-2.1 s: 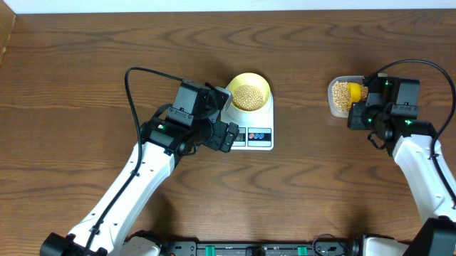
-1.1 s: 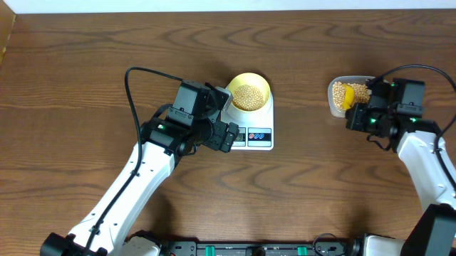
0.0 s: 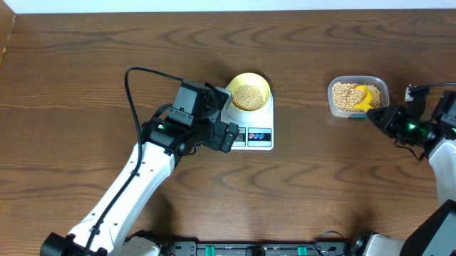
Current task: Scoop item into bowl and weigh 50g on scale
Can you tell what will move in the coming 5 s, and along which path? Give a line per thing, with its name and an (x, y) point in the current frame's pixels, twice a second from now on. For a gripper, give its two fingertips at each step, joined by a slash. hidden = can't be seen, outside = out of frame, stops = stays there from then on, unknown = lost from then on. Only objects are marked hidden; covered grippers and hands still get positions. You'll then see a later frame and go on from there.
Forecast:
yellow measuring scoop: (369, 105) (378, 105) (383, 102) (376, 97) (356, 91) (319, 78) (282, 77) (270, 79) (265, 83) (260, 86) (253, 87)
robot's right gripper: (369, 112)/(369, 112) (382, 114)/(382, 114) (388, 111)/(388, 111) (385, 109)/(385, 109) (366, 101)/(366, 101) (329, 86)/(329, 86) (287, 85)/(287, 85) (273, 90)/(273, 90) (269, 95)/(269, 95) (263, 94)/(263, 94) (259, 96)/(259, 96)

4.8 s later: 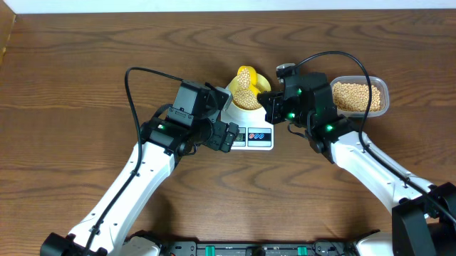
yellow measuring scoop: (253, 86) (254, 87) (257, 88) (257, 90) stops
robot's right gripper: (259, 96)/(259, 96) (260, 97)/(260, 97) (262, 98)/(262, 98) (264, 101)/(264, 101) (266, 101)/(266, 101) stops

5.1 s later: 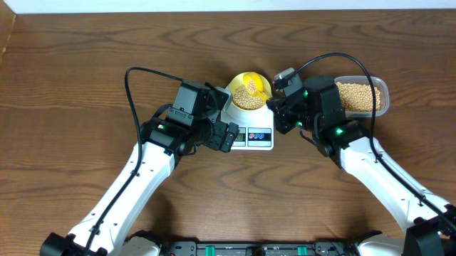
yellow measuring scoop: (260, 91) (260, 92) (259, 92) (258, 88) (257, 87) (257, 87) (275, 75) (328, 82) (372, 87) (380, 90) (359, 75)
robot's right gripper: (269, 102)/(269, 102) (269, 103)/(269, 103) (269, 103)/(269, 103) (267, 99)/(267, 99) (266, 99)/(266, 99) (267, 99)/(267, 99) (281, 86)/(281, 86) (335, 90)/(335, 90) (368, 101)/(368, 101) (376, 105)/(376, 105) (357, 90)/(357, 90)

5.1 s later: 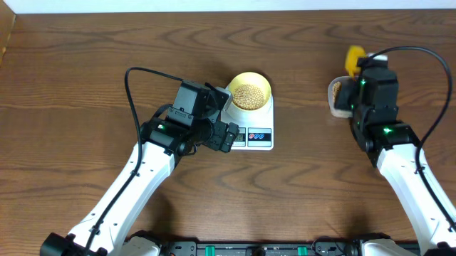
yellow measuring scoop: (353, 71) (304, 38) (261, 69) (256, 80) (255, 87) (256, 93) (249, 99) (251, 95) (257, 87) (271, 73) (295, 62)
robot's right gripper: (349, 76)/(349, 76) (296, 59)/(296, 59) (271, 83)/(271, 83) (261, 97)/(261, 97) (263, 98)/(263, 98) (264, 104)/(264, 104) (256, 109)/(256, 109) (255, 105)/(255, 105) (263, 97)/(263, 97) (278, 84)/(278, 84) (303, 72)/(303, 72)

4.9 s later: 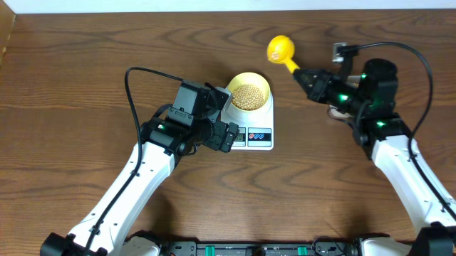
yellow measuring scoop: (289, 59) (320, 71) (351, 84) (372, 94) hidden (363, 100) (368, 106) (371, 110) stops
robot's right gripper: (296, 72)/(296, 72) (344, 86)/(344, 86) (371, 102)/(371, 102) (373, 105)/(373, 105) (368, 106)/(368, 106) (359, 109)/(359, 109) (359, 111)/(384, 123) (365, 113)/(400, 129) (385, 102)/(425, 119) (385, 108)/(429, 115) (375, 141)/(419, 145)

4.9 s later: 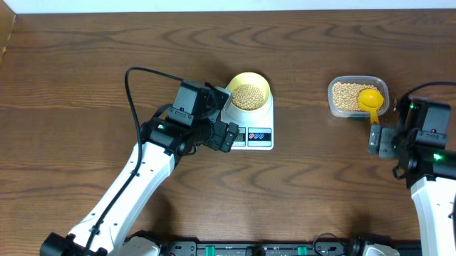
robot's right gripper: (377, 135)/(420, 140) (373, 145)/(415, 149) (369, 144)/(411, 148) (369, 144)/(411, 148) (369, 144)/(411, 148) (370, 145)/(413, 149) (369, 143)/(416, 149) (357, 145)/(401, 147) (344, 143)/(384, 143) (343, 140)/(381, 142) (347, 140)/(386, 143)

